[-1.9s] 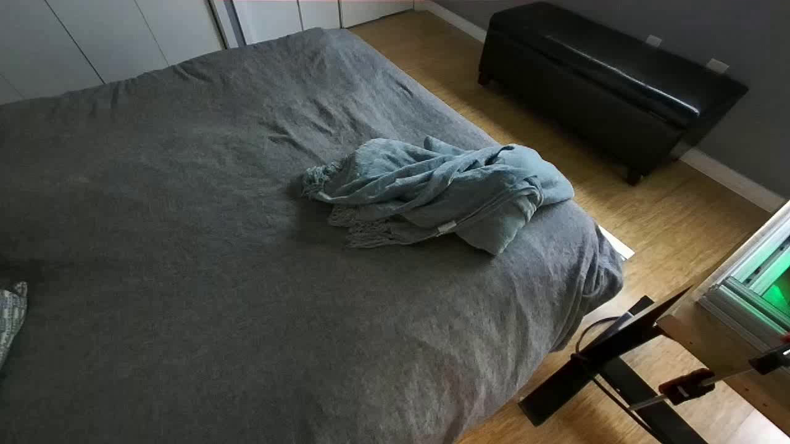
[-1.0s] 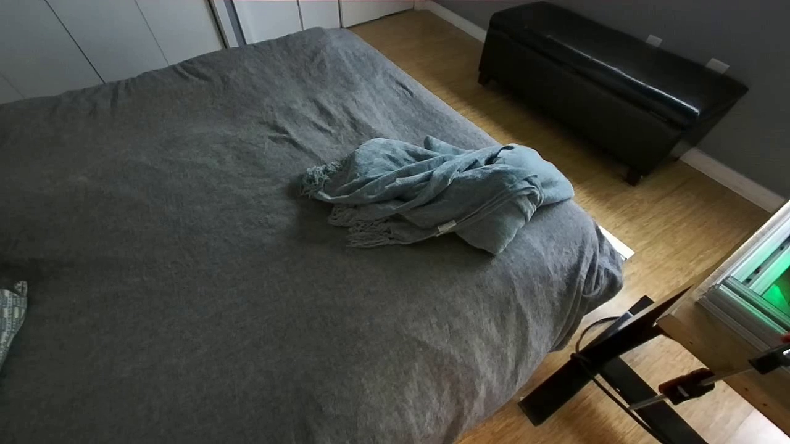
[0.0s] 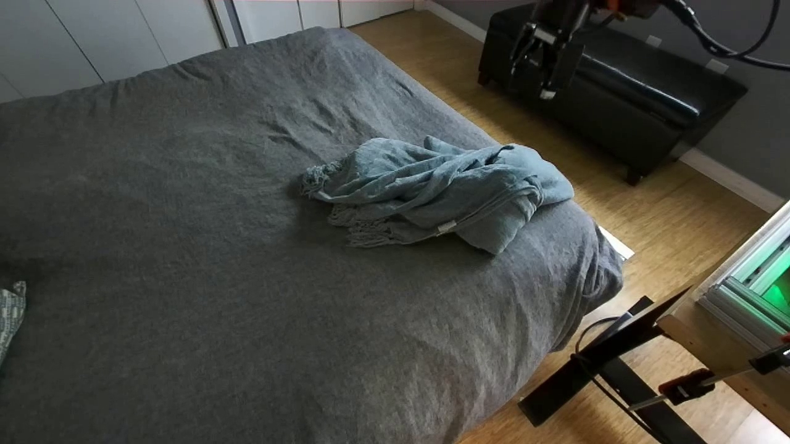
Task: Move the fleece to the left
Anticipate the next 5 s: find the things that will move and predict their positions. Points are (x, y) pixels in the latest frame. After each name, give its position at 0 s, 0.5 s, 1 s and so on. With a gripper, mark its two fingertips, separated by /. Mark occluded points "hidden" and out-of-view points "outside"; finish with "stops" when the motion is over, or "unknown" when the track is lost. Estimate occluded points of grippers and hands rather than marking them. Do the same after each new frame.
blue-green fringed fleece blanket: (444, 192) (444, 192) (444, 192) (444, 192) (444, 192) (444, 192) (444, 186) (442, 162) (440, 137) (443, 128) (440, 113)
gripper: (513, 91)/(534, 110) (502, 101)/(523, 119) (512, 117)/(530, 138) (510, 154)/(524, 176) (498, 159)/(506, 184) (486, 171)/(490, 186) (482, 180)/(483, 182) (470, 142)/(470, 143) (460, 52)/(461, 54) (470, 13)/(471, 16) outside

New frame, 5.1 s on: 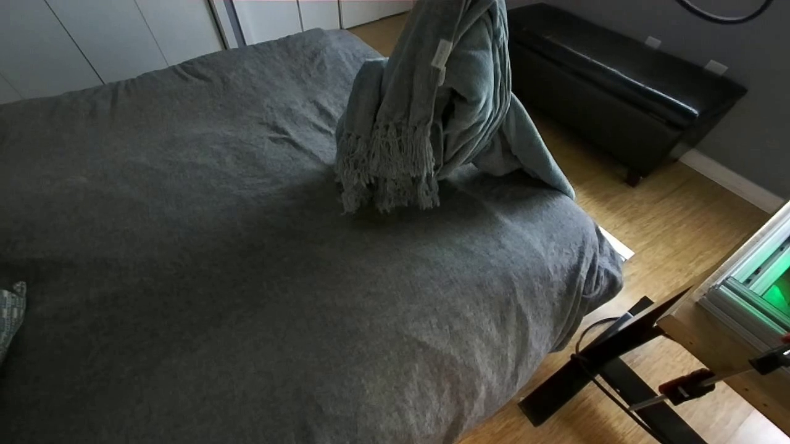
blue-green fringed fleece blanket: (438, 109) (416, 94) (400, 95) (377, 113) (360, 127) (342, 147) (323, 190) (312, 230) (313, 261) (309, 269) (309, 269)
gripper: outside outside outside outside outside outside (170, 112)/(172, 116) (143, 221)/(145, 225) (104, 247)/(121, 265) (170, 207)/(199, 236) (269, 138)/(288, 151)

